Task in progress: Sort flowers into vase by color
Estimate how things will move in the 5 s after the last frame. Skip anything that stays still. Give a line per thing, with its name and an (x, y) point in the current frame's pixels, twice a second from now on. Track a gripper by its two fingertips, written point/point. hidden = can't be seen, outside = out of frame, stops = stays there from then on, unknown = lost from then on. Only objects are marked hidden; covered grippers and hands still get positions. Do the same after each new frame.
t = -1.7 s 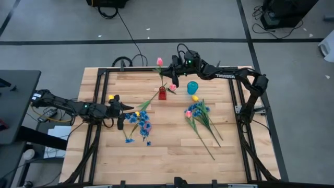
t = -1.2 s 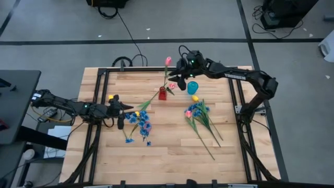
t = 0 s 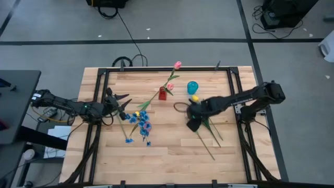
pale pink tulip: (197, 131) (197, 131) (195, 126) (192, 118) (188, 100) (183, 68) (178, 46) (167, 43) (166, 43) (165, 49) (163, 56)
robot's left gripper: (129, 95)/(132, 99) (129, 94)/(131, 99) (129, 94)/(131, 99) (129, 94)/(131, 99) (131, 101)/(133, 105) stops
robot's right gripper: (194, 123)/(198, 120) (195, 131)/(198, 128) (197, 134)/(200, 131) (197, 130)/(198, 129) (194, 101)/(194, 101) (182, 73)/(182, 73) (176, 53)/(176, 53) (164, 52)/(164, 52) (168, 48)/(168, 48) (159, 60)/(159, 60) (159, 62)/(159, 62)

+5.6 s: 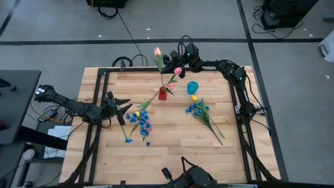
pale pink tulip: (160, 64) (163, 74) (167, 74) (169, 72) stops
robot's right gripper: (161, 73)/(161, 73) (163, 79)/(162, 77) (166, 78)/(164, 77) (171, 74)/(169, 73) (177, 62)/(175, 60) (187, 35)/(186, 31) (175, 55)/(173, 51) (174, 86)/(175, 83) (196, 107)/(197, 105) (208, 115)/(210, 114) (209, 118)/(210, 117)

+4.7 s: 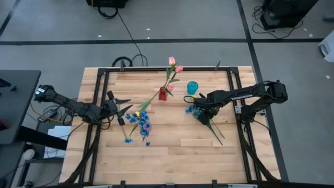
yellow tulip: (206, 113) (206, 113) (206, 113) (206, 113) (205, 111) (195, 91) (191, 75) (187, 60) (185, 67) (184, 72) (184, 72)
robot's right gripper: (209, 117)/(210, 115) (209, 118)/(209, 117) (207, 116)/(209, 115) (209, 118)/(212, 115) (209, 116)/(210, 115) (198, 97)/(198, 97) (193, 72)/(194, 72) (188, 69)/(188, 69) (188, 78)/(189, 77) (194, 87)/(196, 85) (195, 91)/(197, 89)

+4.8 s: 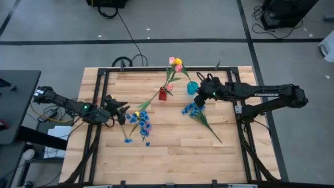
yellow tulip: (117, 114) (117, 114) (117, 114) (117, 114) (117, 114) (117, 114) (117, 115) (119, 111) (123, 102) (129, 95) (136, 87)
robot's left gripper: (128, 103)/(130, 106) (130, 102)/(133, 105) (135, 106)/(137, 109) (128, 112)/(130, 115) (119, 118)/(123, 119) (117, 119)/(121, 120) (117, 120)/(121, 121) (118, 120)/(120, 120) (121, 113)/(121, 113) (128, 96)/(128, 96) (126, 83)/(126, 83)
robot's right gripper: (195, 91)/(197, 89) (195, 90)/(197, 88) (195, 91)/(197, 88) (184, 89)/(185, 86) (191, 74)/(192, 71) (191, 74)/(192, 71) (189, 73)/(190, 71) (189, 73)/(190, 71) (189, 73)/(190, 71) (186, 76)/(187, 74) (182, 85)/(184, 83)

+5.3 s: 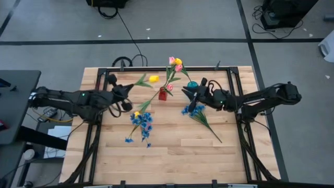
yellow tulip: (140, 83) (147, 91) (153, 89) (154, 90) (154, 92) (159, 88) (175, 78) (193, 66) (197, 67) (197, 71) (197, 74)
robot's left gripper: (133, 84)/(133, 84) (144, 91)/(144, 92) (151, 91)/(151, 91) (151, 93)/(151, 93) (153, 97)/(154, 97) (151, 89)/(152, 92) (141, 90)/(142, 95) (131, 88)/(133, 92) stops
robot's right gripper: (182, 89)/(183, 87) (175, 103)/(176, 100) (163, 100)/(165, 92) (151, 99)/(152, 89) (150, 97)/(151, 90) (154, 91)/(154, 91) (179, 93)/(179, 91) (192, 70)/(192, 69) (193, 67)/(194, 66) (193, 75)/(194, 75) (193, 80)/(195, 78)

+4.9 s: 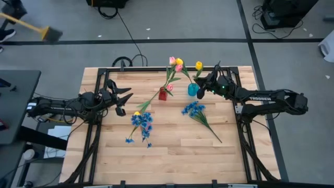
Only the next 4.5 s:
yellow tulip: (197, 75) (191, 70) stops
robot's left gripper: (131, 89)/(133, 93) (128, 90)/(130, 94) (124, 91)/(126, 96) (127, 93)/(129, 97) (127, 92)/(129, 96) stops
robot's right gripper: (193, 79)/(194, 78) (194, 87)/(196, 83) (195, 95)/(198, 92) (197, 104)/(200, 102) (199, 111)/(202, 108) (192, 119)/(195, 115) (197, 121)/(200, 117) (205, 129)/(208, 125) (210, 131)/(213, 128) (213, 133)/(214, 131)

